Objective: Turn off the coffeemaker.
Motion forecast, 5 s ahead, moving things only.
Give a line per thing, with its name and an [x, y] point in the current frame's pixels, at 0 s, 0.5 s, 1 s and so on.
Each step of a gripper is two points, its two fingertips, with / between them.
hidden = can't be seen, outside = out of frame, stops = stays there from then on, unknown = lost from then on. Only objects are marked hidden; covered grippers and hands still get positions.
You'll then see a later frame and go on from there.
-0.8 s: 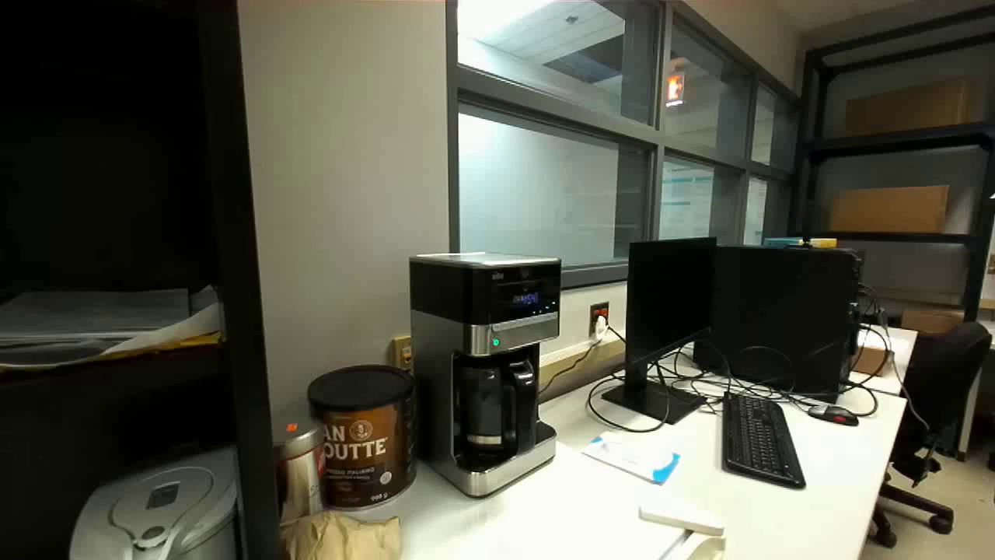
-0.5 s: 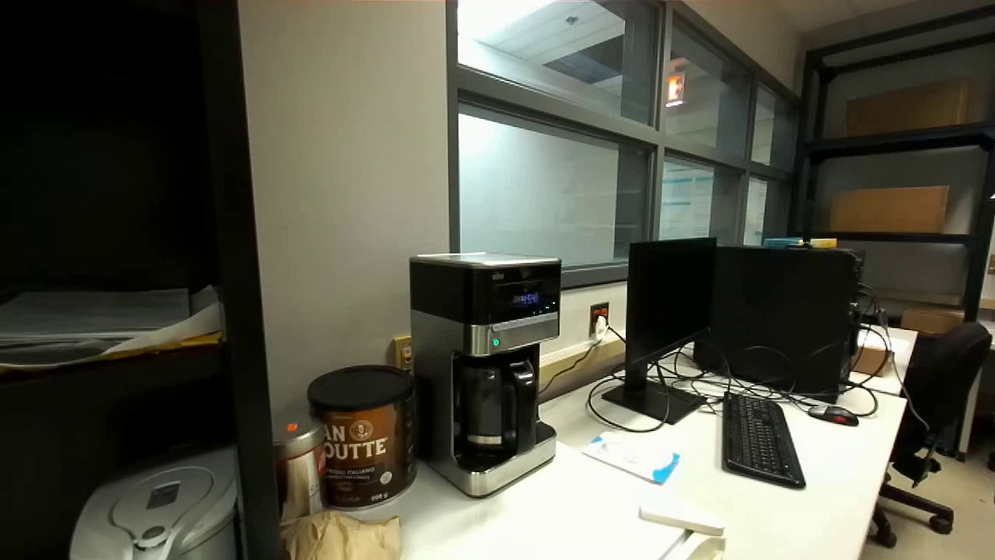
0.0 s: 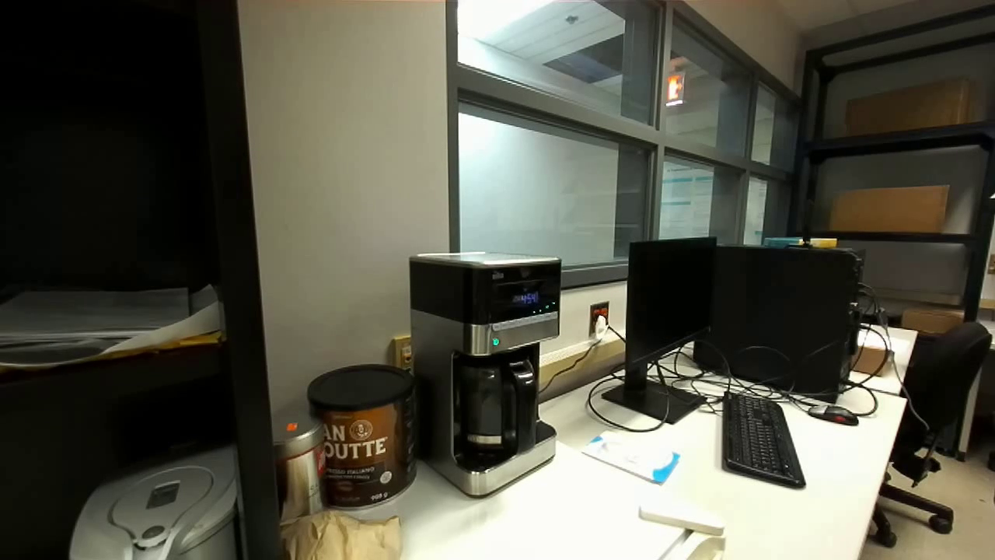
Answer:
gripper: outside outside [871, 303]/[921, 347] [756, 298]/[771, 312] [671, 312]/[672, 312] [613, 340]/[614, 341] [560, 343]/[561, 344] [529, 333]/[529, 333] [515, 340]/[515, 341] [506, 340]/[506, 341] [501, 340]/[502, 340]

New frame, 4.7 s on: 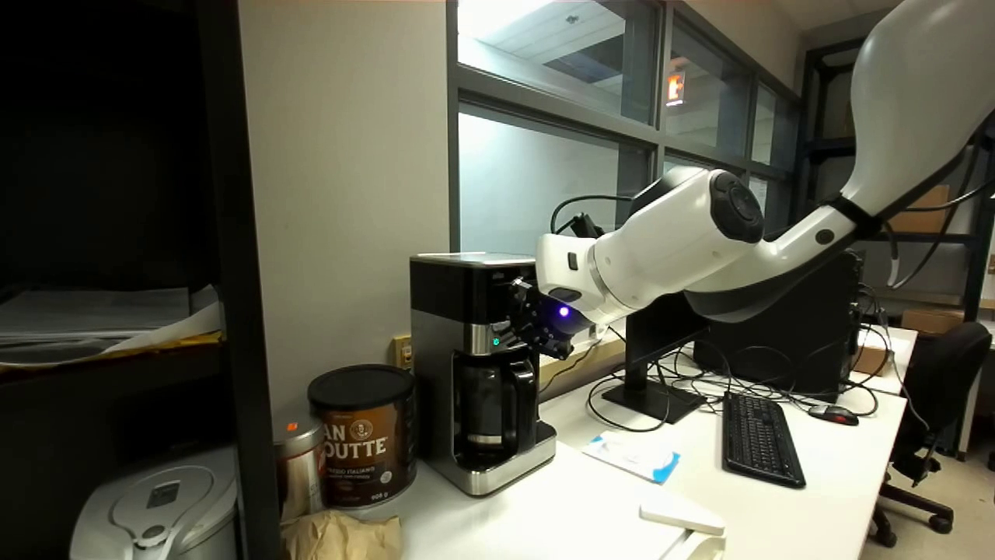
gripper: [503, 340]/[503, 340] [501, 340]/[501, 340] [501, 341]/[501, 342] [501, 349]/[502, 350] [500, 348]/[500, 349] [492, 349]/[492, 350] [492, 349]/[492, 350] [494, 343]/[494, 344] [493, 345]/[493, 345] [491, 345]/[492, 345] [520, 356]/[520, 357]

